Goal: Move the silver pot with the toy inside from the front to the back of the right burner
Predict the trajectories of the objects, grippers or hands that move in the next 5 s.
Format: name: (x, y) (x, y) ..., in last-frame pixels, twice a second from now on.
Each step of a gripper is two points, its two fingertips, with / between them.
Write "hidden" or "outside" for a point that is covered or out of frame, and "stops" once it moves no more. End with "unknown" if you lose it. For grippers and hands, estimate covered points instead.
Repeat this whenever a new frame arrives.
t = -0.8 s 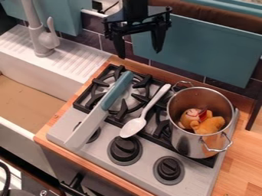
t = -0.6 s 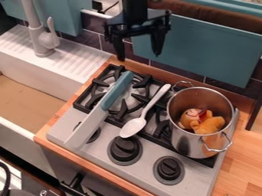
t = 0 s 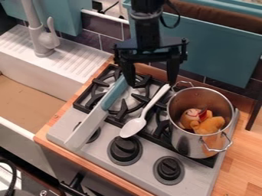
silver pot with toy: (200, 122) (200, 122) (200, 122) (199, 123) (197, 124) (196, 116) (195, 102) (192, 98) (190, 96) stops
black gripper: (132, 87)/(172, 85) (139, 107)/(181, 108) (145, 121)/(185, 119) (152, 128)/(182, 126) (159, 130)/(175, 128) (162, 120)/(171, 119) (162, 102)/(171, 103) (159, 99)/(168, 98) (154, 96)/(166, 95) (147, 92)/(168, 90) (133, 80)/(170, 77)

